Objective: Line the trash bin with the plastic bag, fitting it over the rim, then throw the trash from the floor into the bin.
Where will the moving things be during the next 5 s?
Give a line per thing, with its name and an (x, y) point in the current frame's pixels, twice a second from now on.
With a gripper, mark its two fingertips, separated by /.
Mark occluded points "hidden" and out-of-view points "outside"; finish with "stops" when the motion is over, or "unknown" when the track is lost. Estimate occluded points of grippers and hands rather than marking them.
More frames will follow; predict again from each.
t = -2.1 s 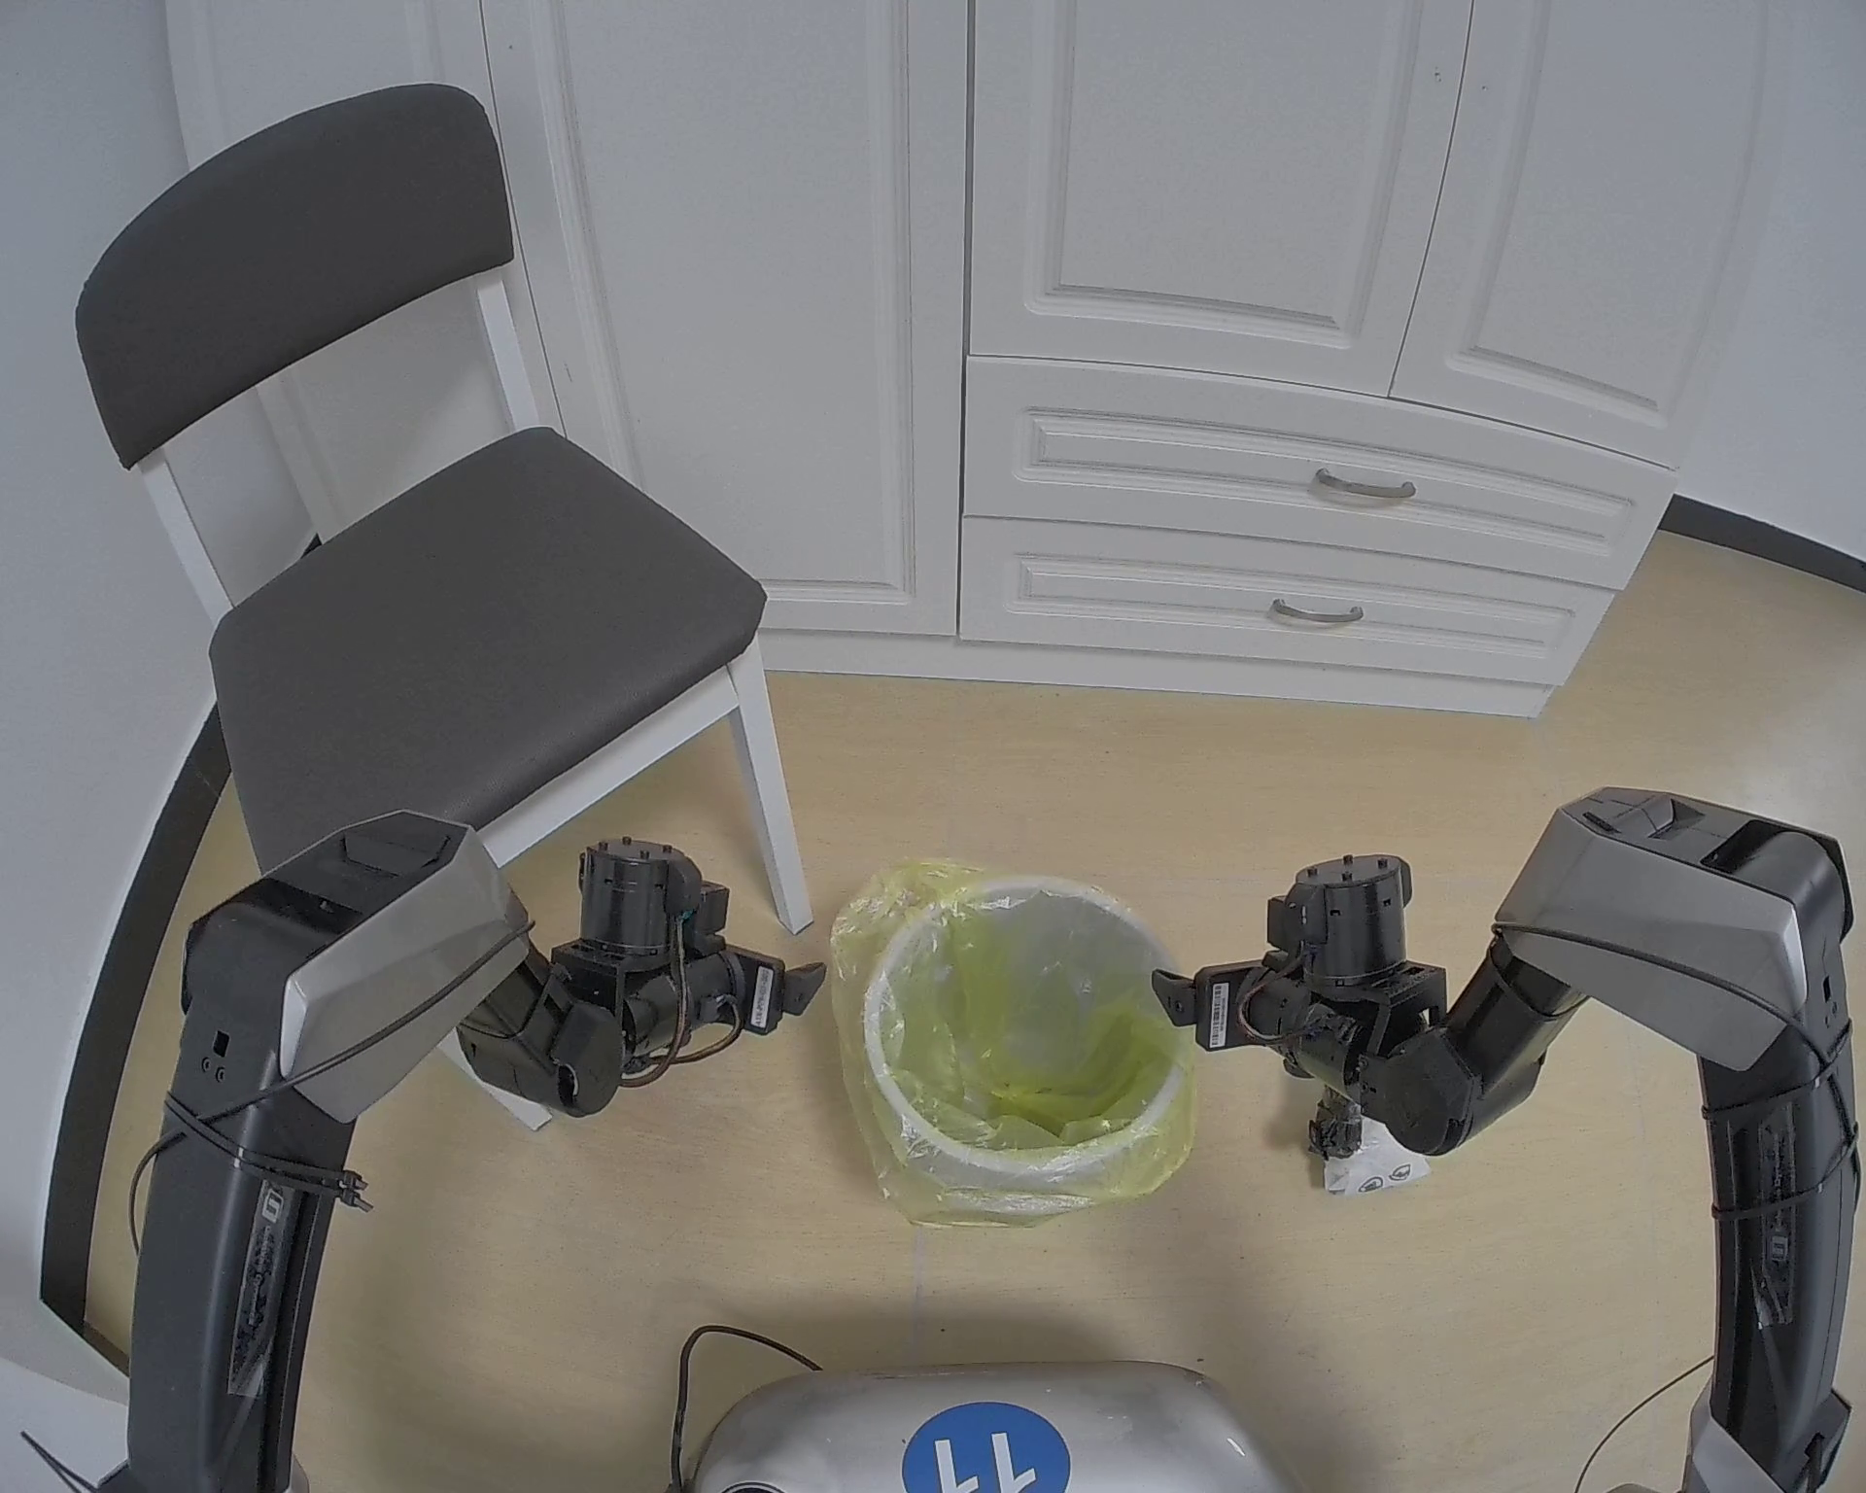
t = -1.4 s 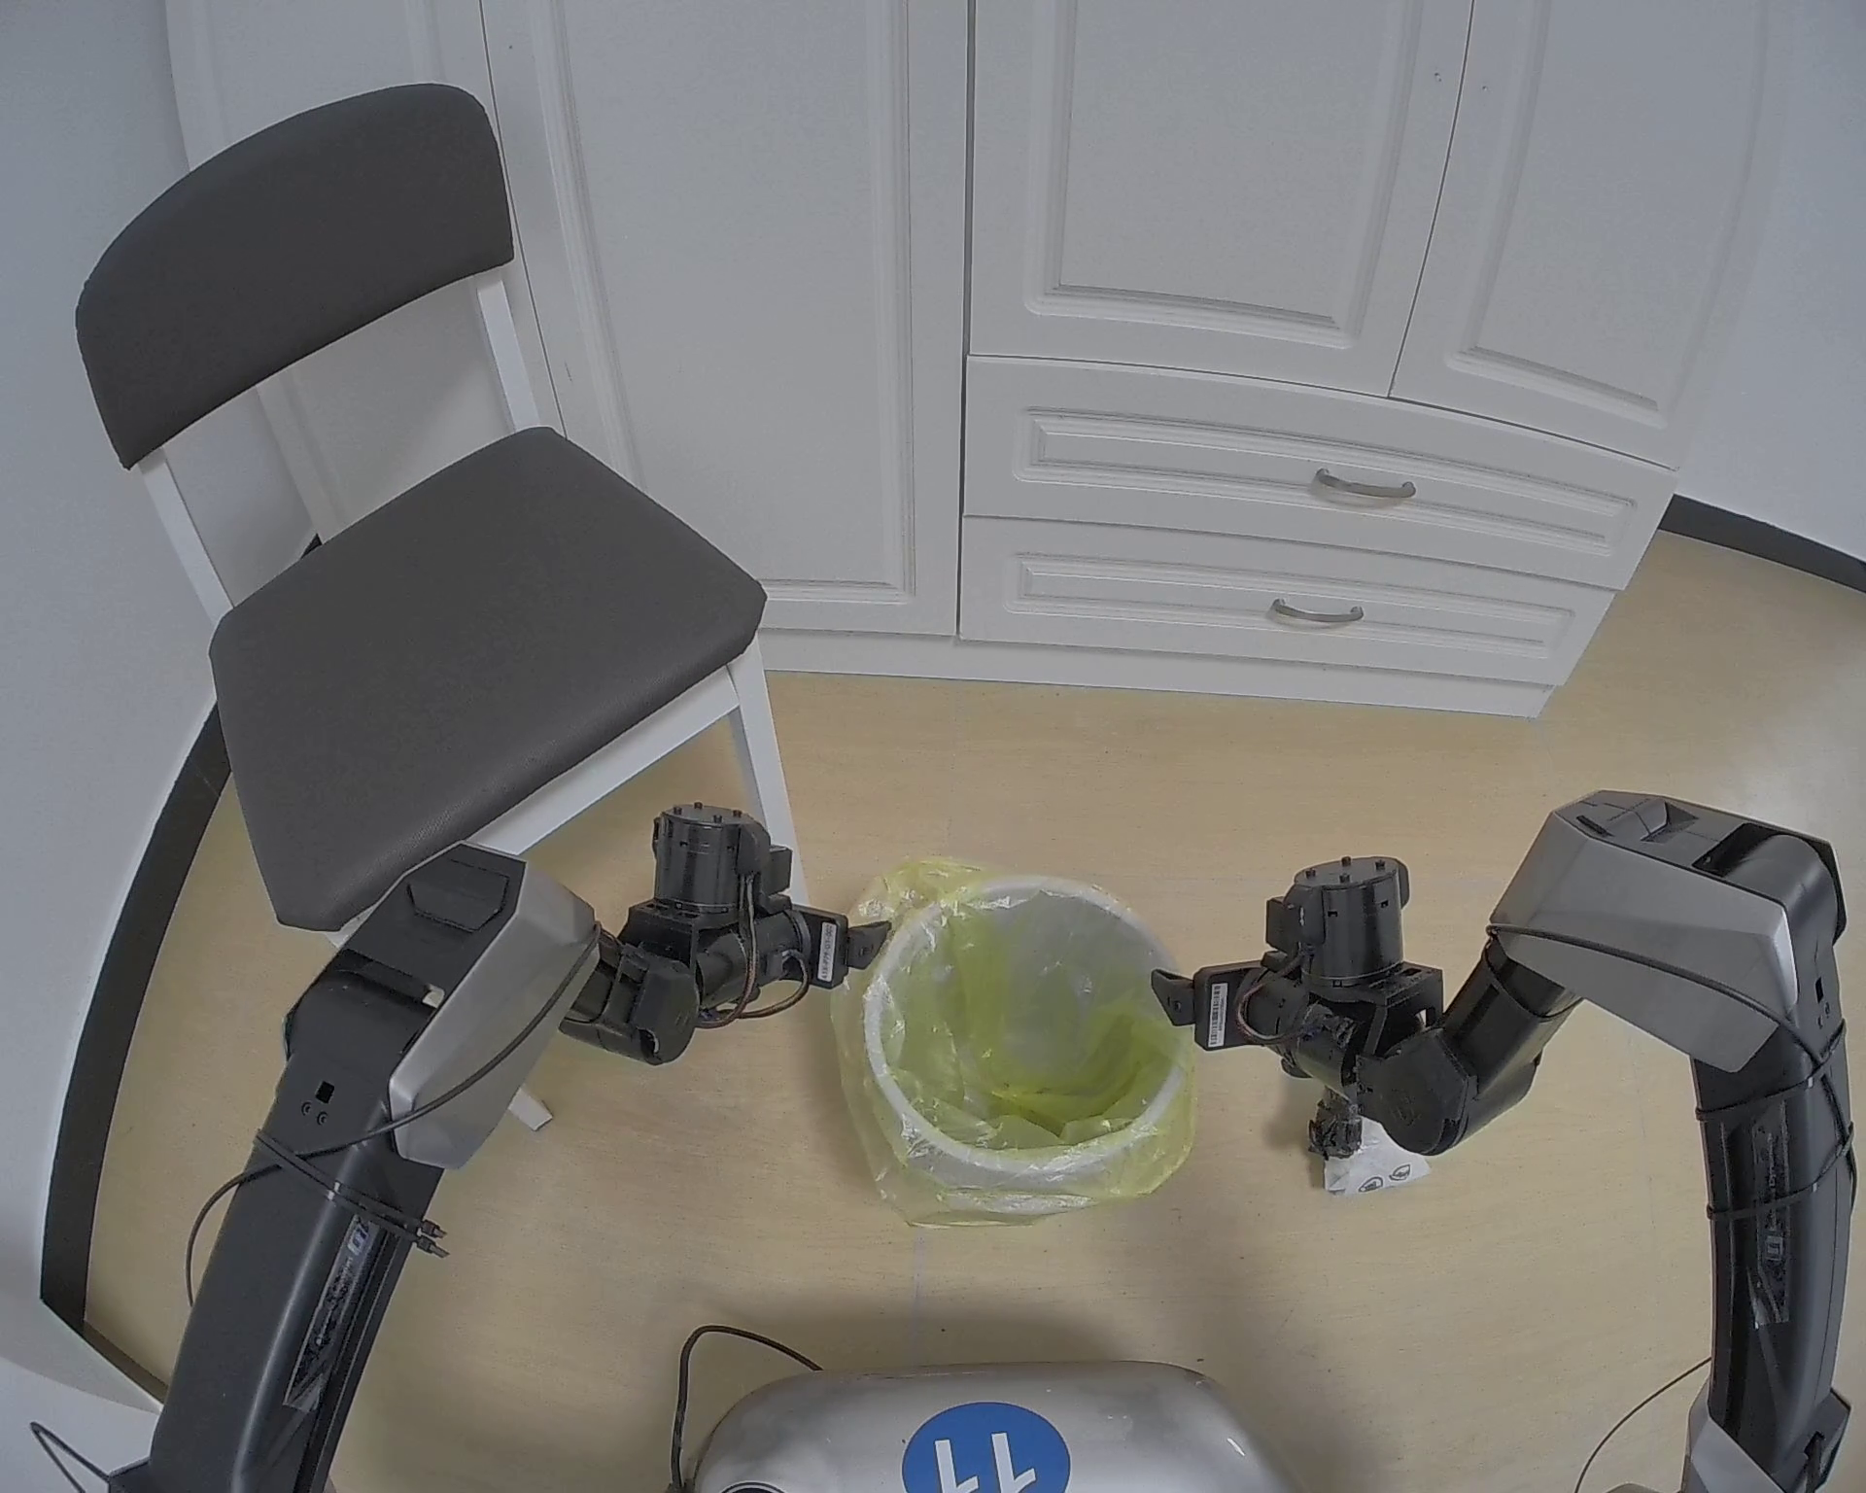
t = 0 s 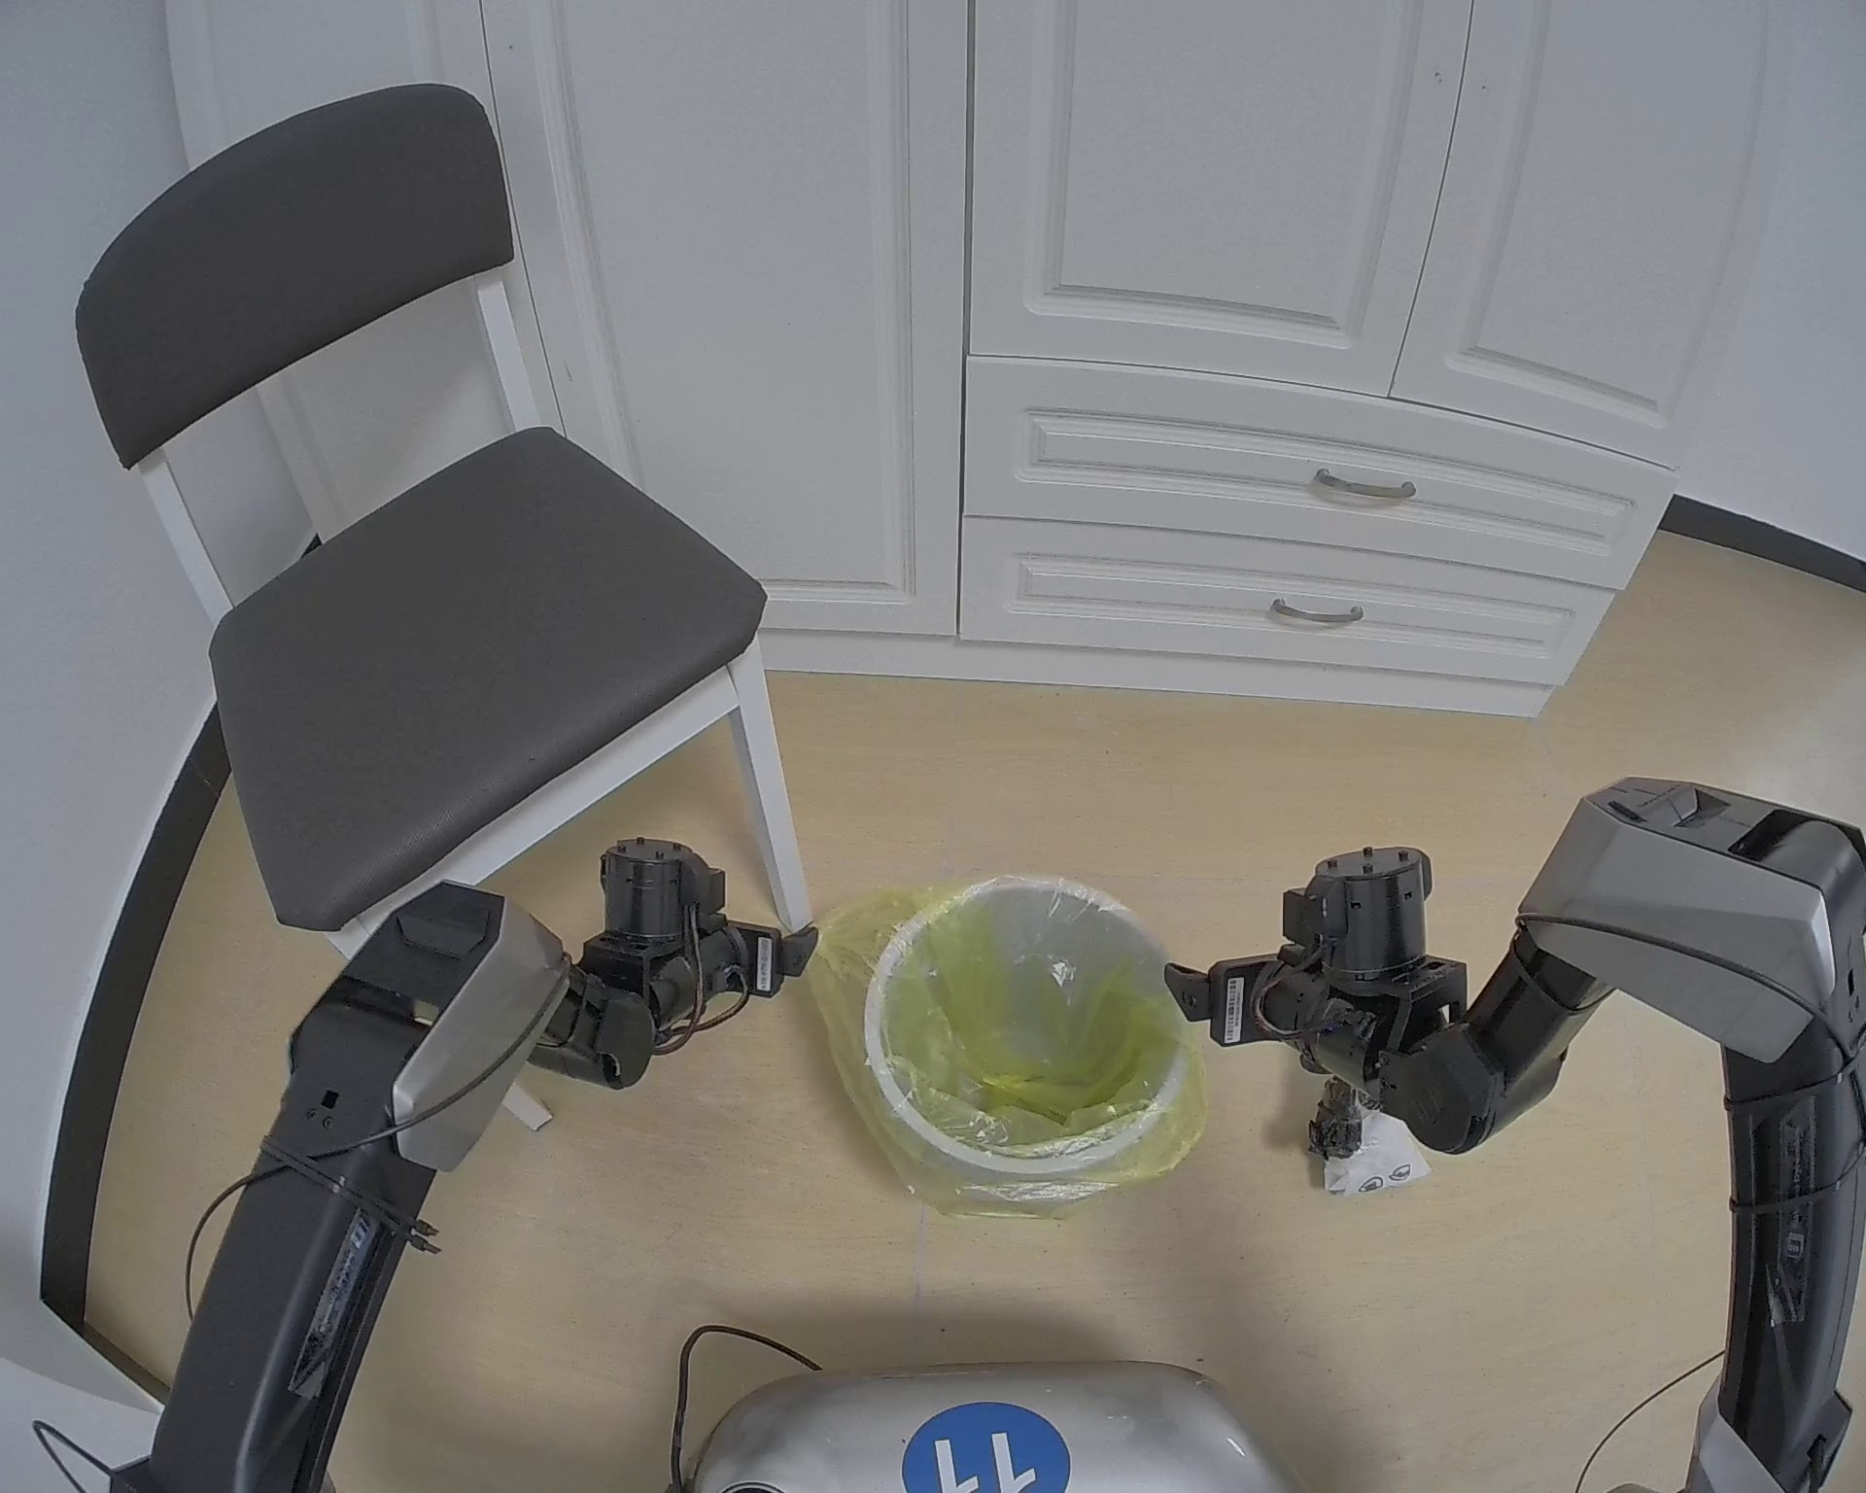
robot's left gripper: (707, 912)/(809, 930) (697, 973)/(805, 1000) (757, 926)/(863, 955) (782, 976)/(879, 1006) (761, 943)/(859, 970) (693, 929)/(800, 963) (696, 950)/(817, 1005) (633, 834)/(783, 904) (404, 792)/(565, 819) (313, 836)/(455, 846) (361, 784)/(512, 794)
robot's right gripper: (1177, 971)/(1296, 954) (1224, 980)/(1349, 948) (1242, 958)/(1368, 925) (1251, 958)/(1372, 928) (1251, 958)/(1372, 928) (1262, 948)/(1385, 918) (1310, 995)/(1434, 960) (1397, 990)/(1524, 934) (1502, 981)/(1633, 945) (1514, 878)/(1647, 884) (1469, 920)/(1593, 931)

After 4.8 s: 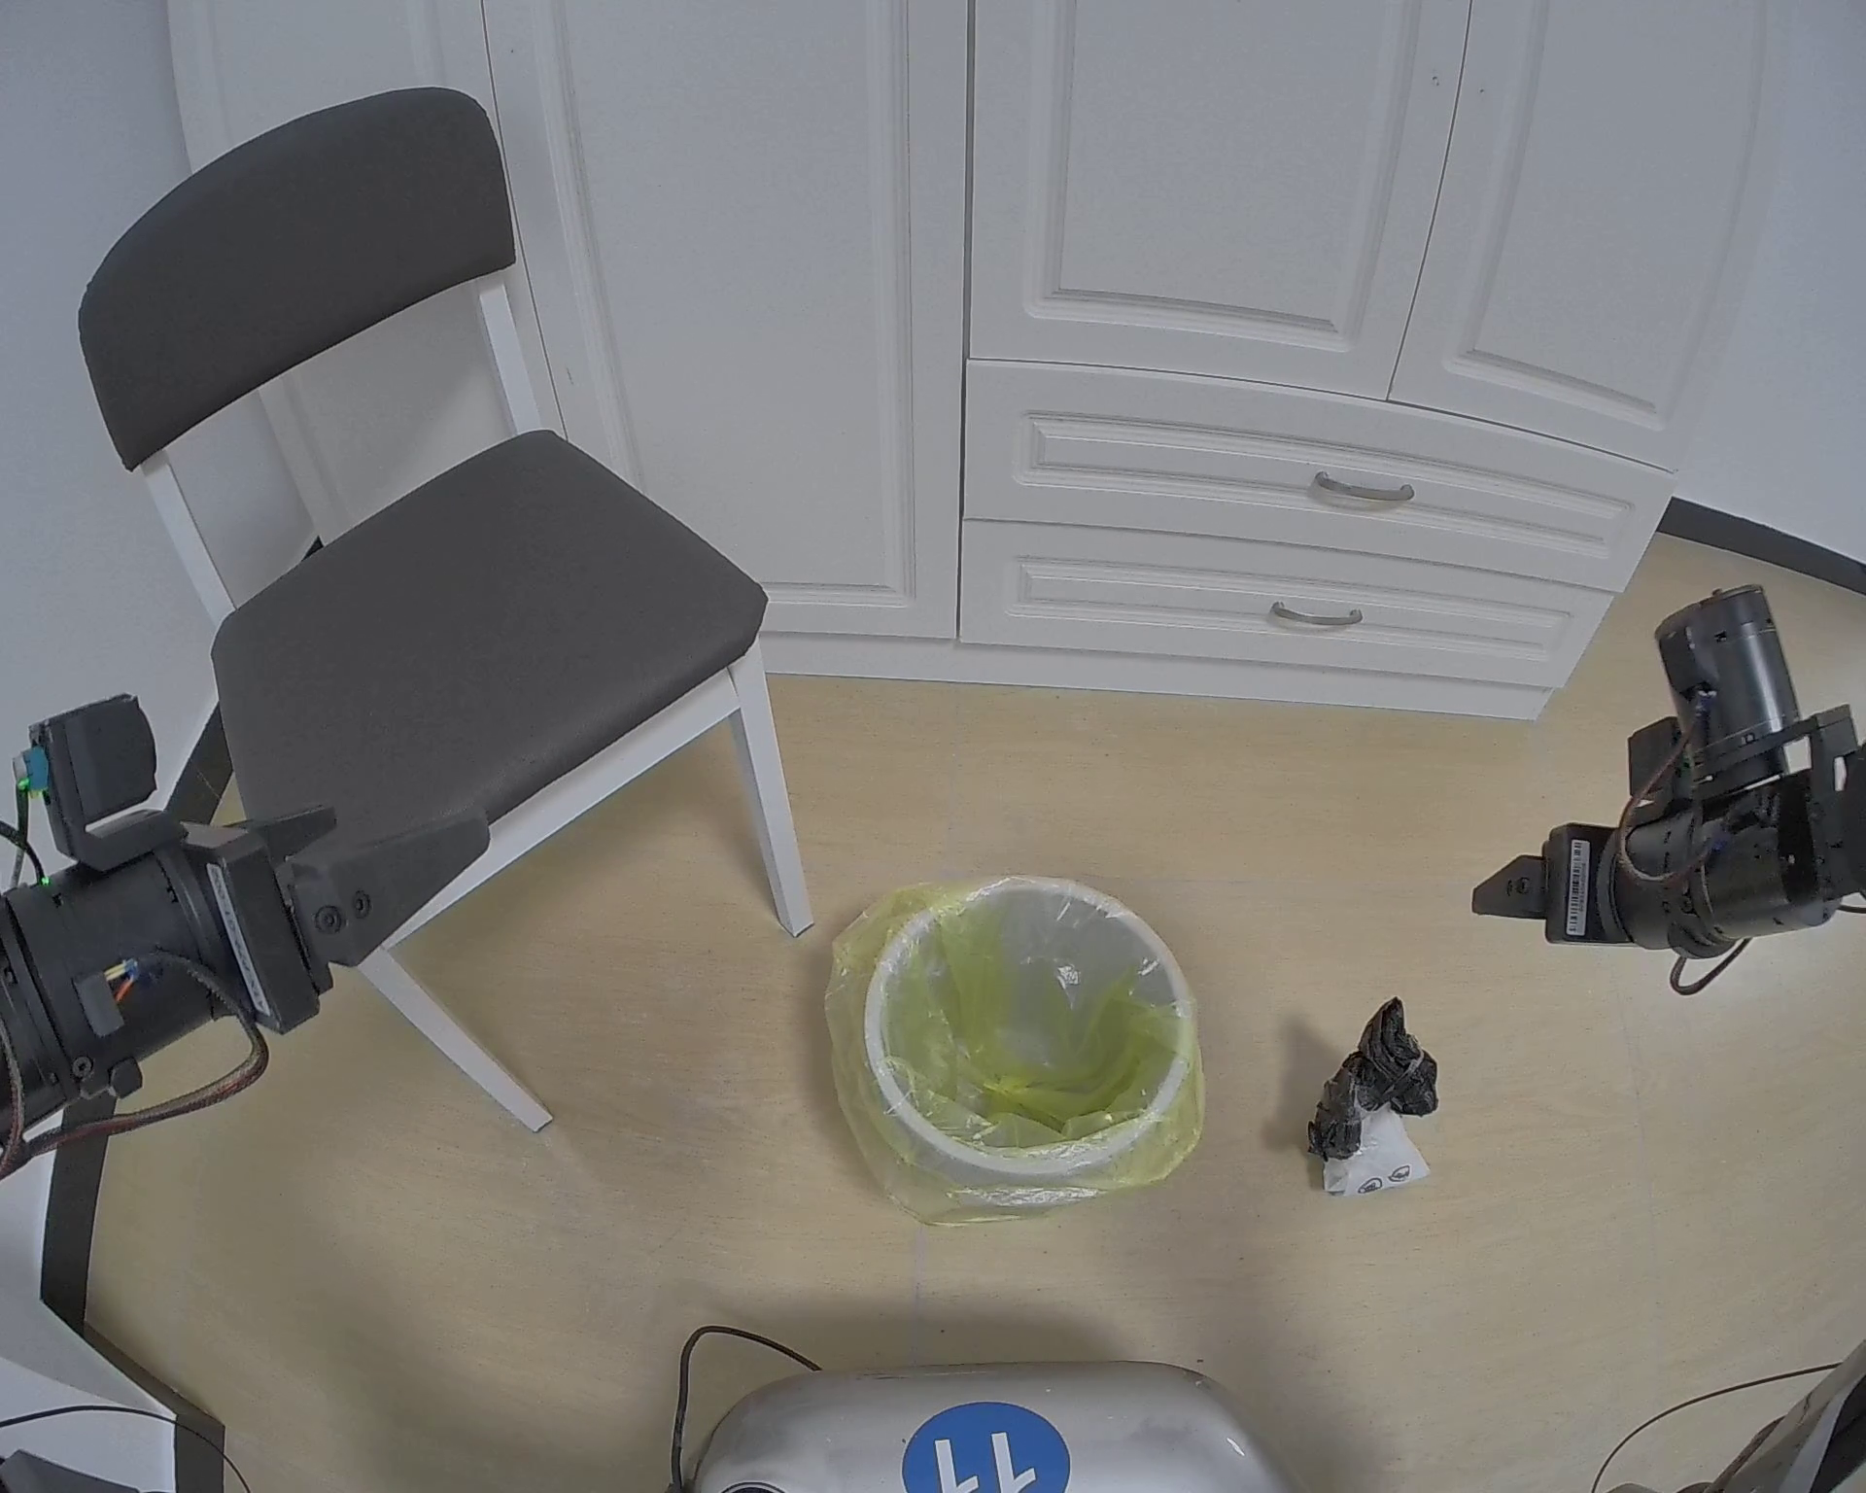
crumpled black and white trash: (1373, 1105) (1373, 1105) (1373, 1105) (1373, 1105) (1373, 1105) (1373, 1105) (1378, 1104) (1396, 1096) (1383, 1070) (1367, 999) (1364, 883)
robot's left gripper: (330, 814)/(475, 820) (387, 783)/(544, 801) (381, 777)/(539, 798) (382, 778)/(540, 802) (396, 790)/(555, 824) (393, 789)/(552, 822) (397, 794)/(557, 829) (400, 779)/(561, 825) (367, 704)/(543, 807) (207, 584)/(390, 692) (205, 613)/(383, 722)
robot's right gripper: (1486, 902)/(1617, 910) (1437, 963)/(1550, 975) (1366, 1012)/(1463, 1027) (1341, 999)/(1433, 1017) (1335, 1063)/(1427, 1075) (1338, 1084)/(1430, 1093) (1337, 1087)/(1429, 1095) (1383, 1089)/(1389, 1090) (1373, 1054)/(1379, 1055) (1363, 984)/(1369, 985) (1370, 878)/(1377, 879)

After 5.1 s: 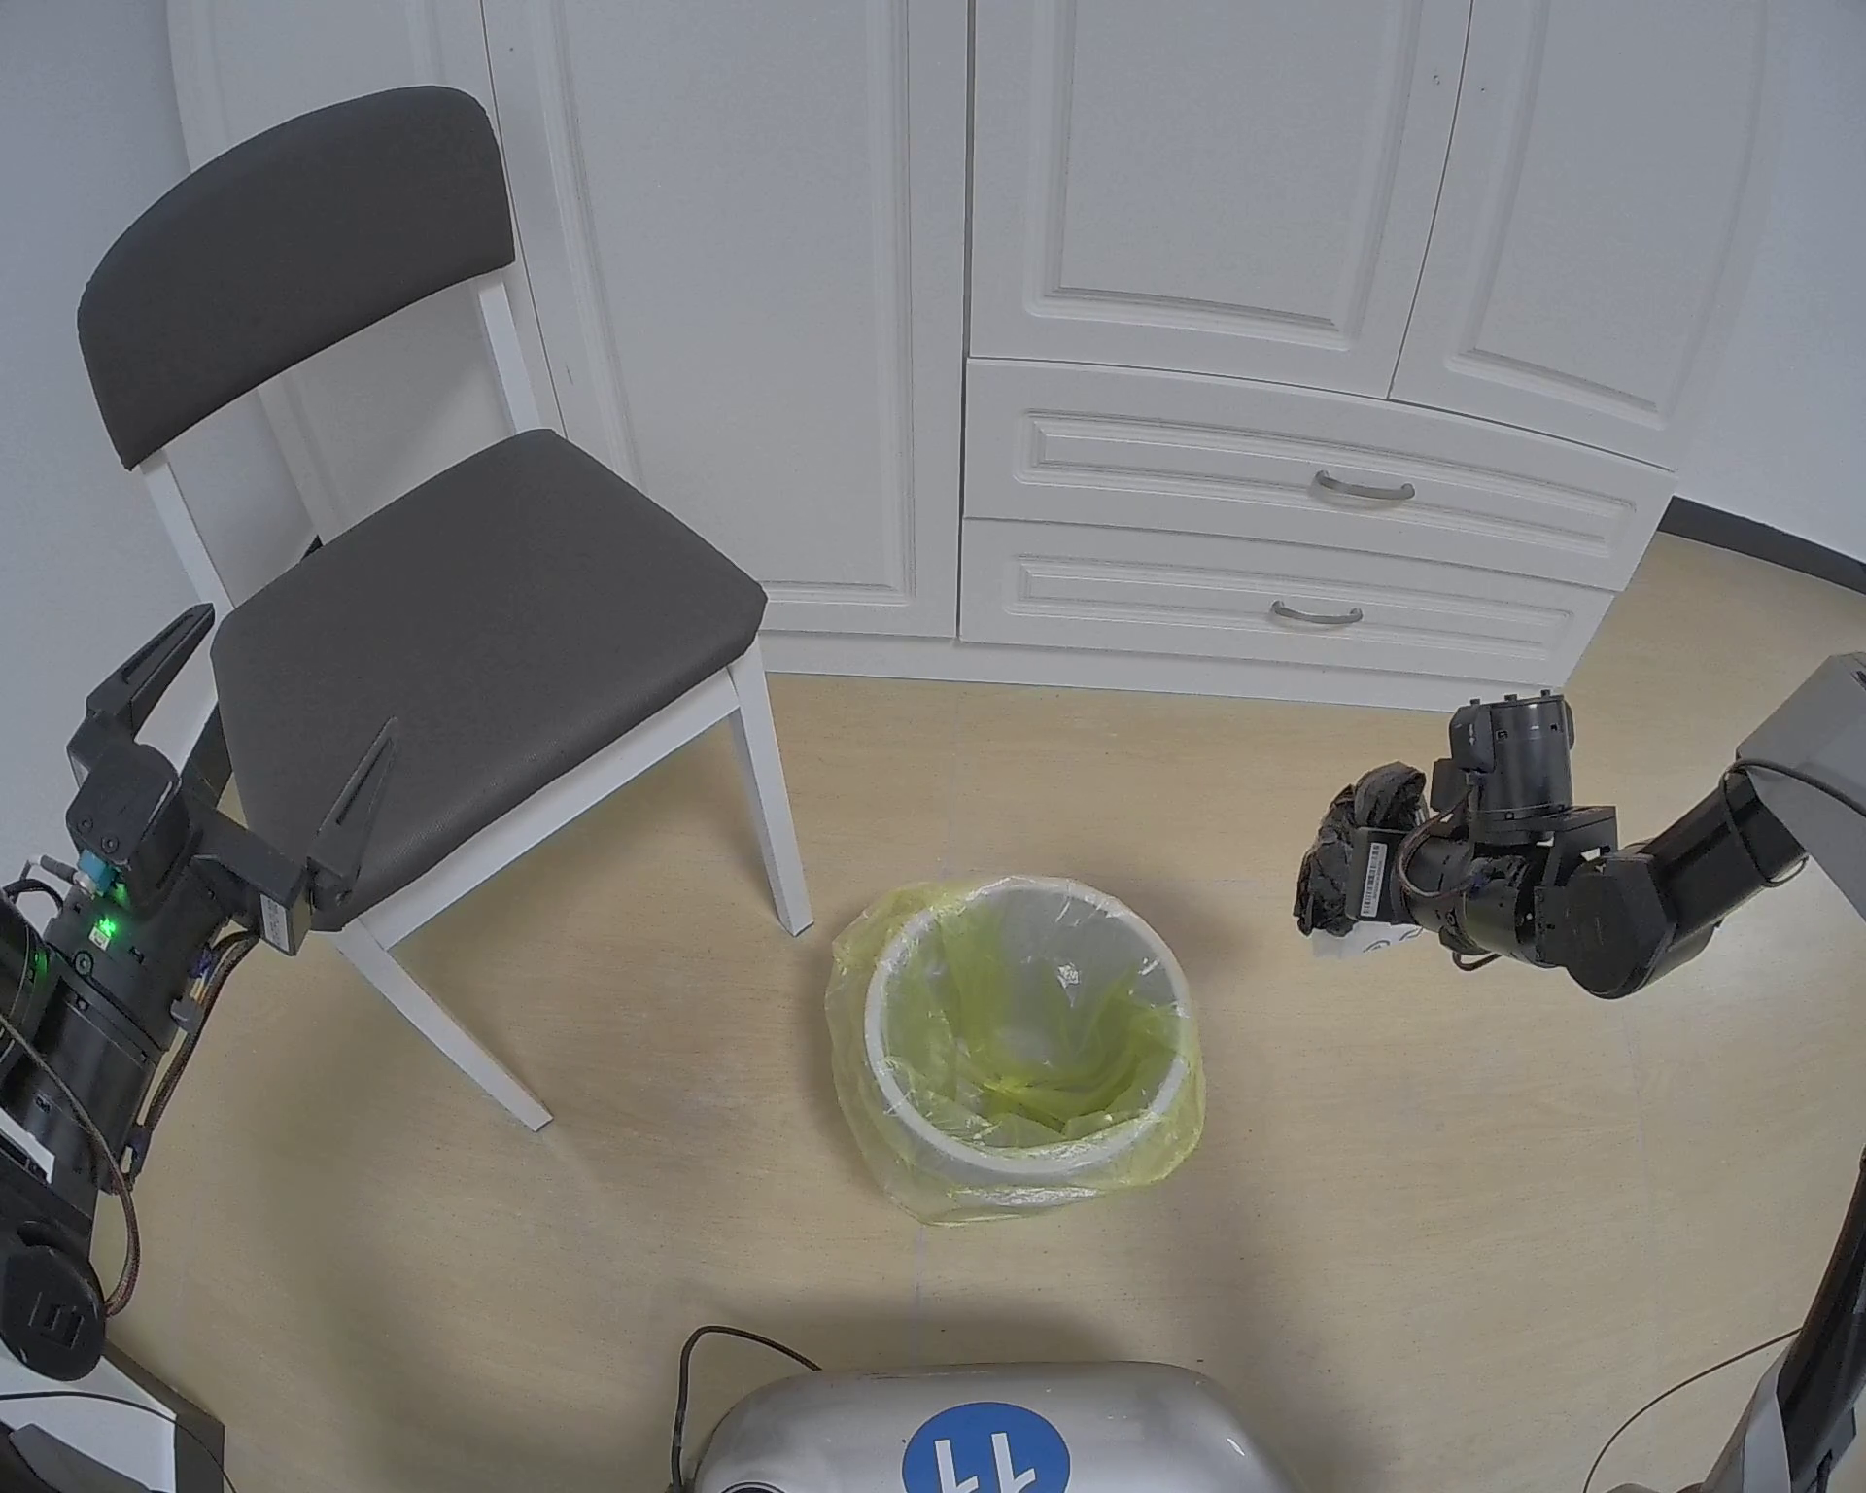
crumpled black and white trash: (1362, 860) (1309, 744) (1216, 691) (1128, 749) (1058, 845) (1037, 923) (1047, 989) (1048, 1057) (1034, 1032) (1018, 971) (1020, 1008)
robot's left gripper: (207, 618)/(384, 726) (226, 612)/(410, 729) (199, 595)/(385, 705) (129, 567)/(313, 647) (16, 548)/(176, 578) outside/(153, 572) (5, 558)/(159, 581) (7, 561)/(162, 585) (11, 562)/(167, 590) (23, 565)/(179, 599) (24, 566)/(180, 601)
robot's right gripper: (1370, 865)/(1377, 866) (1319, 753)/(1327, 755) (1216, 706)/(1226, 707) (1120, 737)/(1130, 739) (1058, 882)/(1067, 883) (1041, 909)/(1048, 913) (1046, 1000)/(1053, 1003) (1064, 1095)/(1072, 1097) (1035, 1032)/(1042, 1035) (1020, 968)/(1027, 971) (1027, 1033)/(1034, 1036)

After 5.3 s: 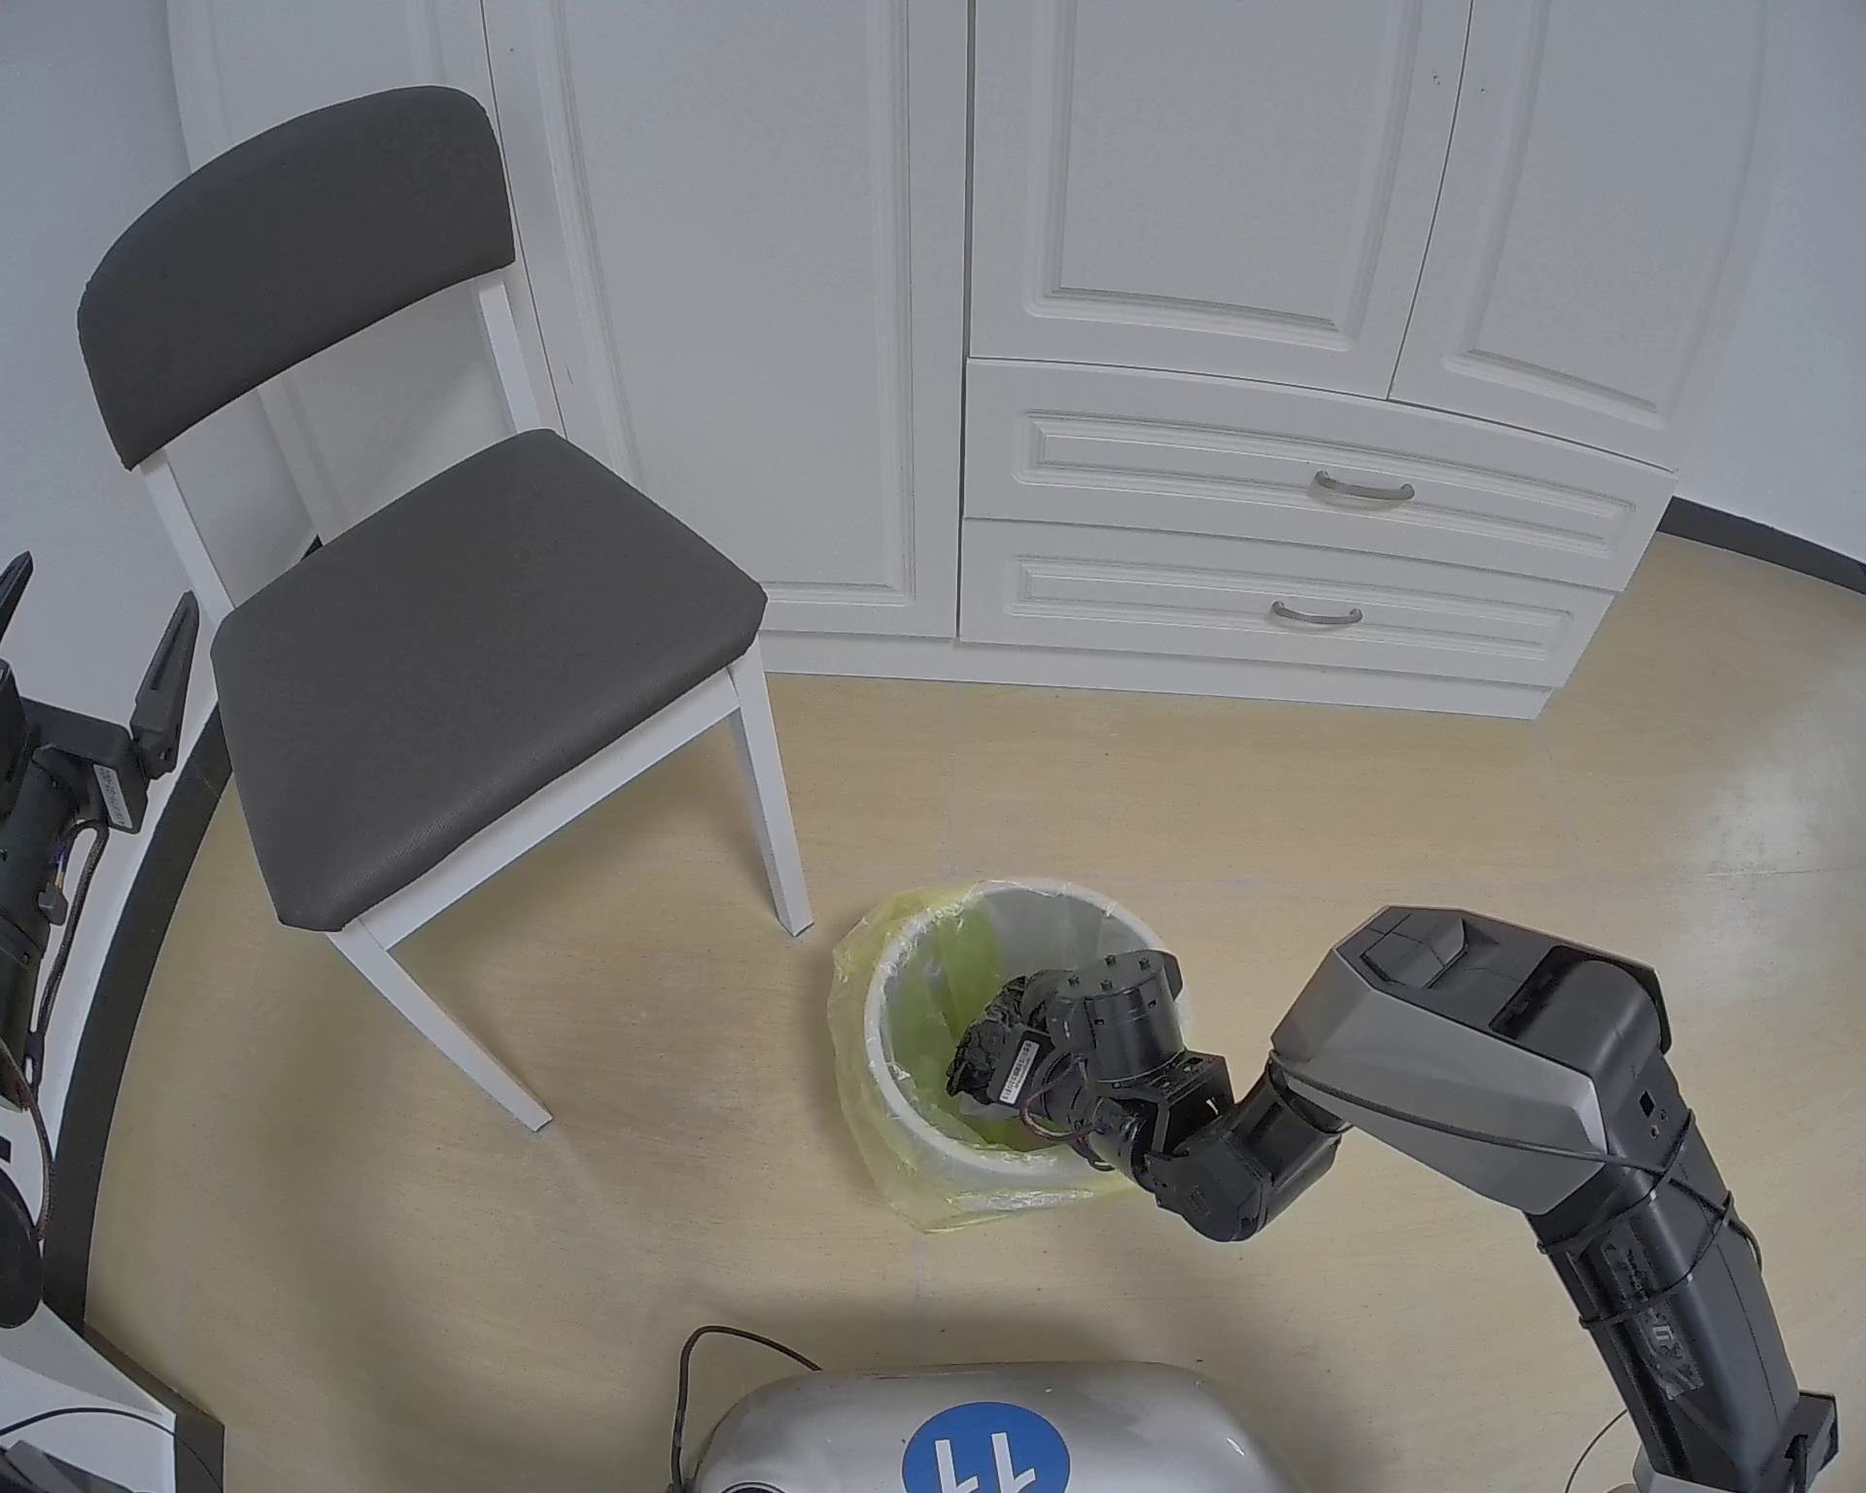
crumpled black and white trash: (1023, 1044) (1025, 1061) (1012, 1033) (1000, 1042) (1001, 1071) (1008, 1073) (1004, 1078) (993, 1091) stops
robot's left gripper: (25, 568)/(181, 603) (27, 569)/(183, 605) (27, 570)/(183, 606) (29, 570)/(185, 608) (35, 577)/(192, 617) (32, 575)/(189, 614) (33, 575)/(189, 615) (32, 575)/(189, 615) (32, 575)/(188, 614) (32, 575)/(189, 616) (56, 586)/(217, 638)
robot's right gripper: (1025, 1048)/(1032, 1051) (1027, 1067)/(1035, 1069) (1011, 1024)/(1018, 1027) (993, 1013)/(1001, 1015) (995, 1064)/(1003, 1065) (1001, 1056)/(1008, 1057) (997, 1058)/(1009, 1061) (939, 1047)/(1057, 1074) (962, 1021)/(1084, 1045) (969, 976)/(1099, 1003) (968, 958)/(1108, 981)

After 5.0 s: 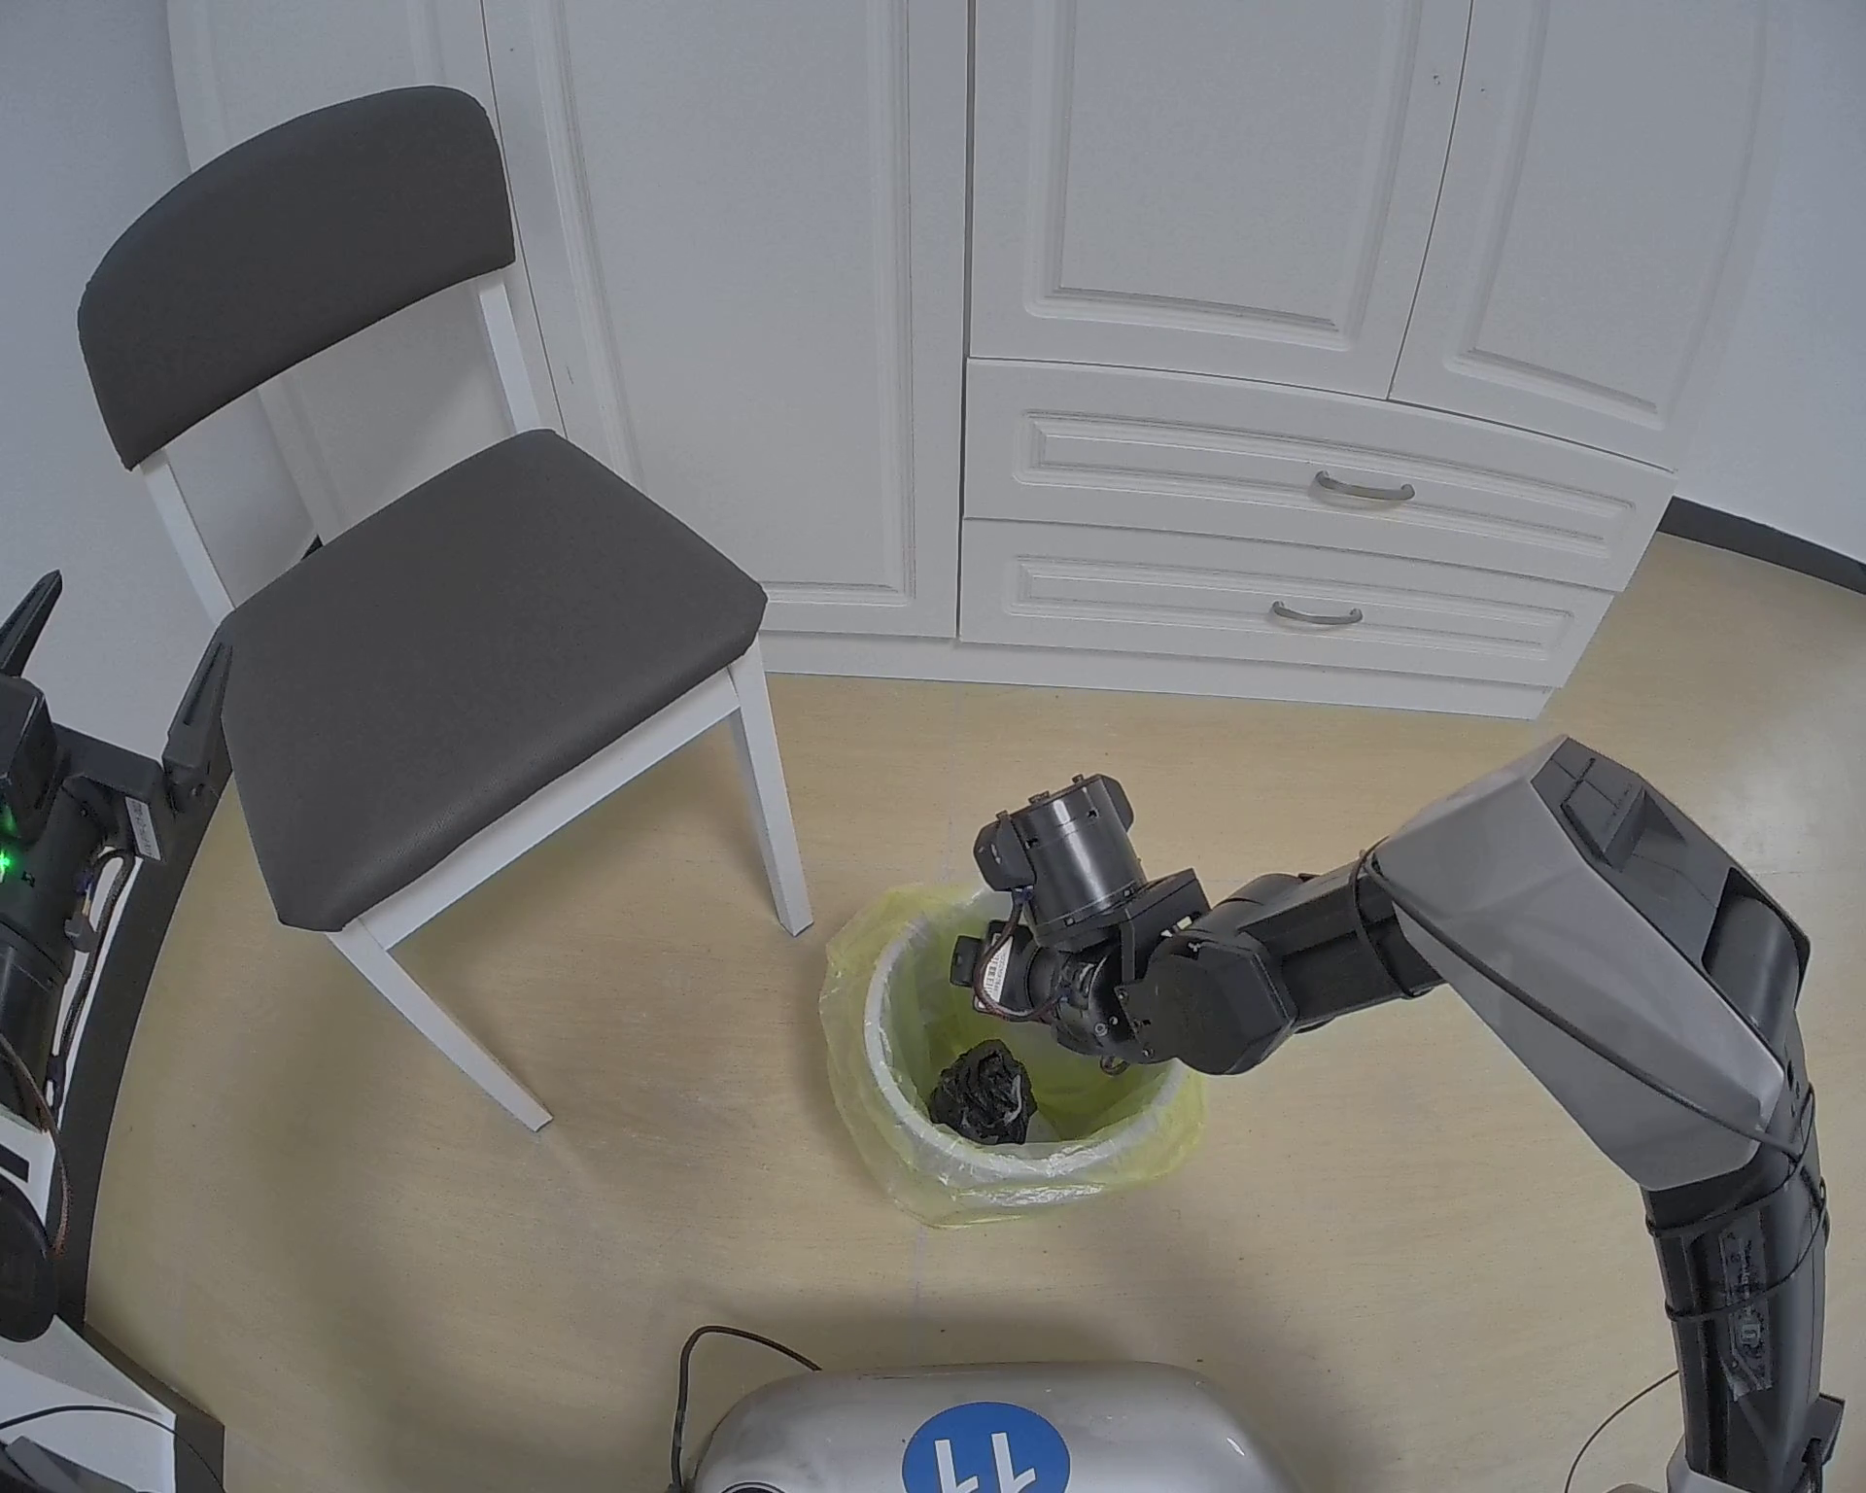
robot's left gripper: (56, 586)/(217, 638) (146, 614)/(318, 690) (157, 614)/(329, 686) (208, 651)/(375, 712) (327, 818)/(469, 817) (324, 913)/(460, 908) (282, 915)/(415, 909) (262, 901)/(397, 891) (256, 864)/(401, 872) (142, 865)/(286, 892) (17, 986)/(137, 1009)
robot's right gripper: (968, 958)/(1108, 981) (981, 957)/(1127, 963) (1102, 876)/(1242, 871) (1361, 924)/(1486, 910) (1497, 871)/(1615, 862) (1524, 903)/(1642, 889) (1592, 924)/(1705, 931) (1700, 902)/(1797, 927) (1842, 916)/outside outside outside

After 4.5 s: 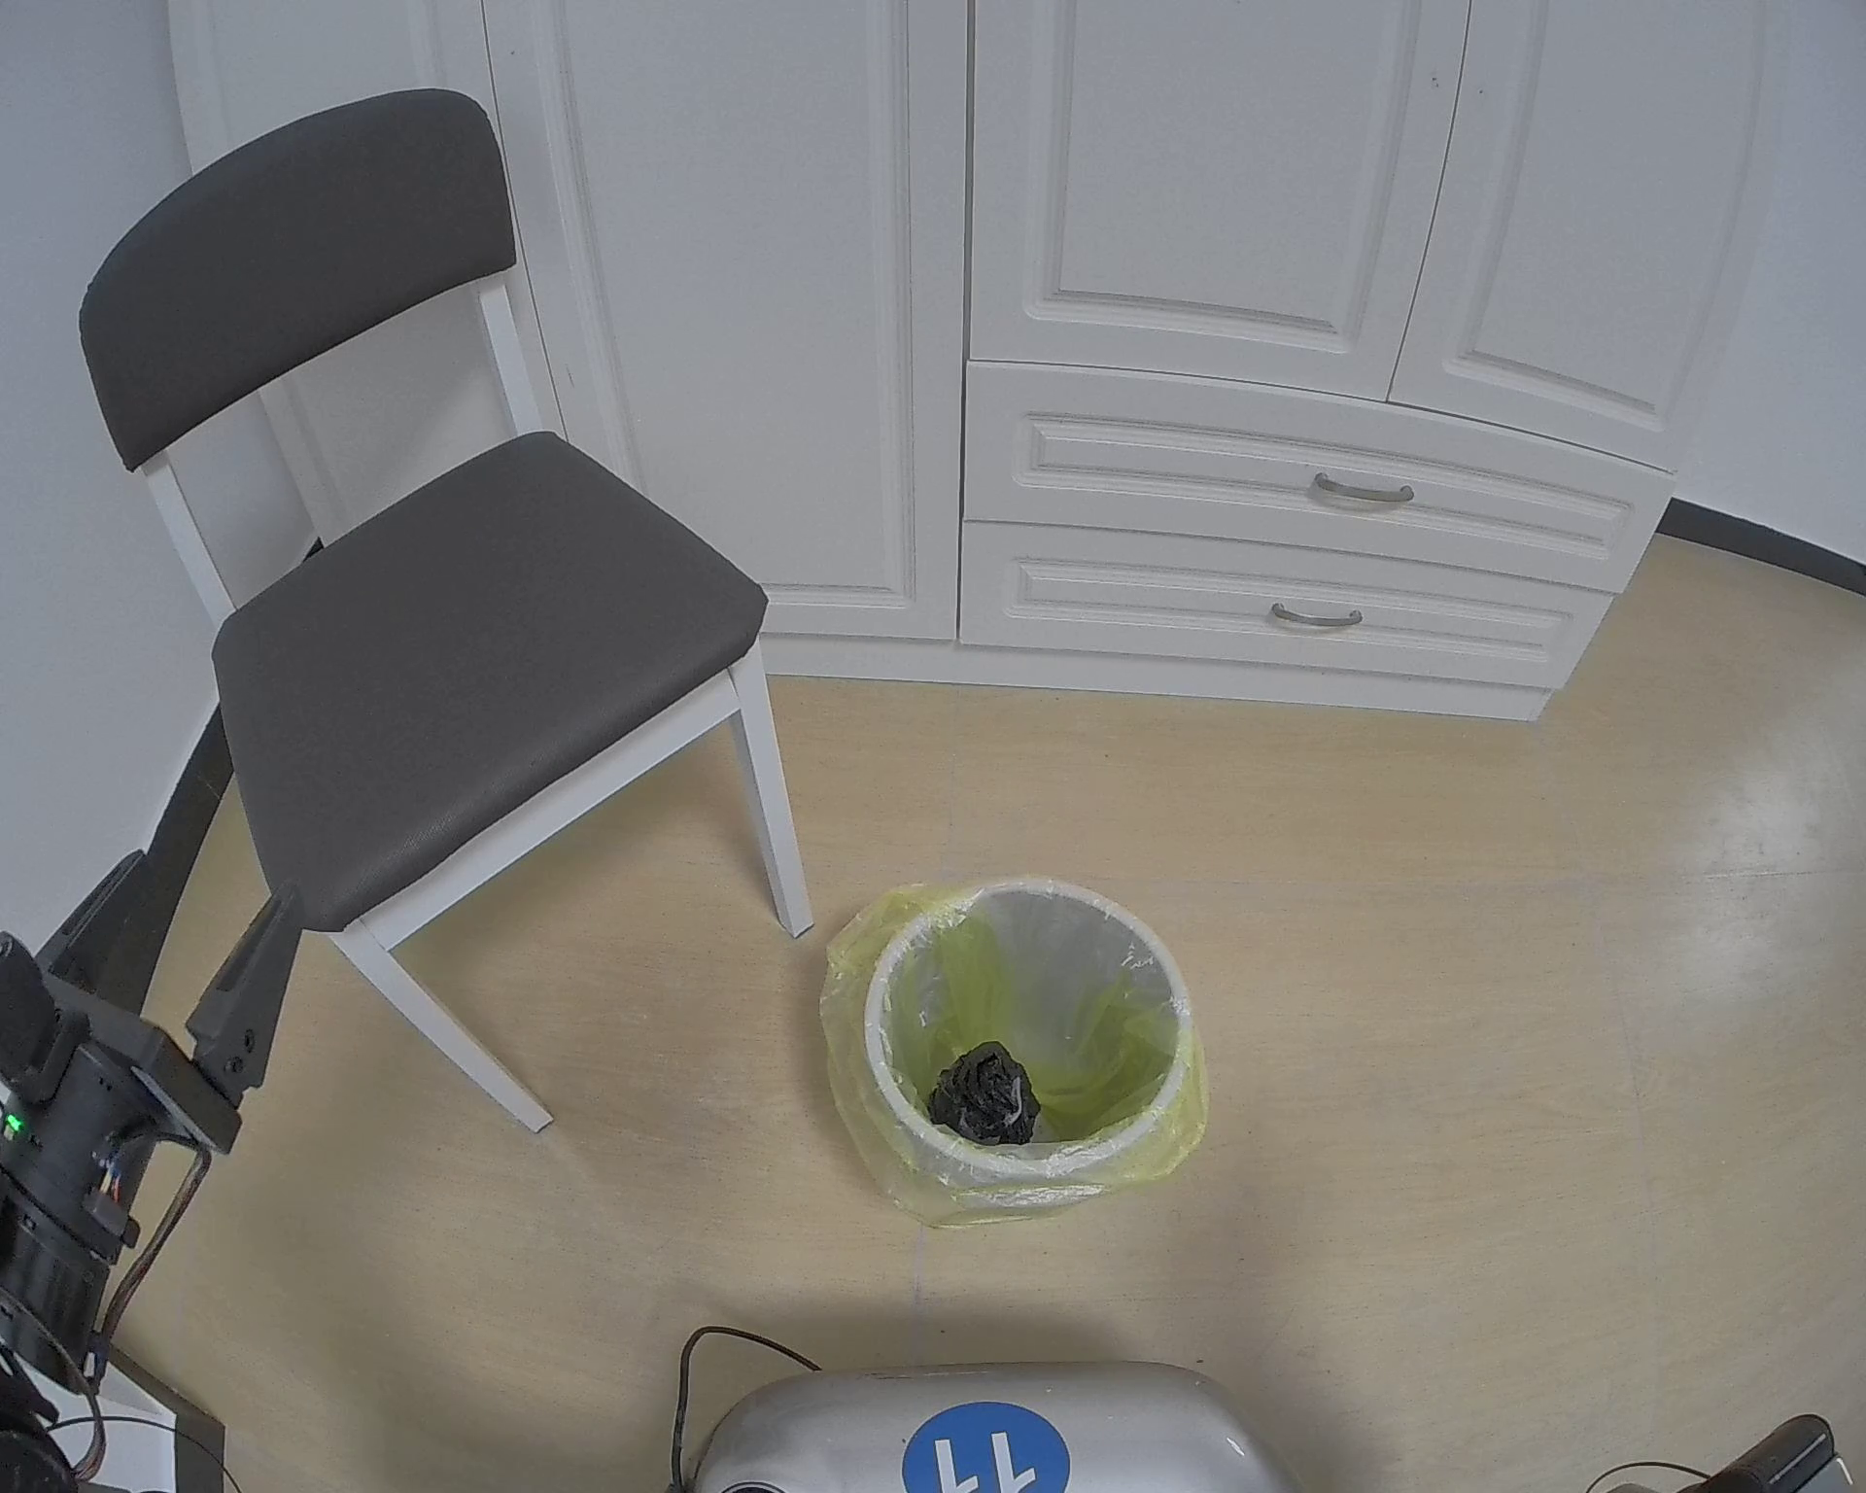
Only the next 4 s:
robot's left gripper: (142, 865)/(286, 892) (17, 986)/(137, 1009) outside/(25, 1088) outside outside/(100, 1224) (33, 1230)/(156, 1272) (83, 1251)/(219, 1322) stops
robot's right gripper: outside outside outside outside outside outside (1792, 1217)/outside (1753, 1254)/(1858, 1177) (1740, 1268)/(1838, 1203)

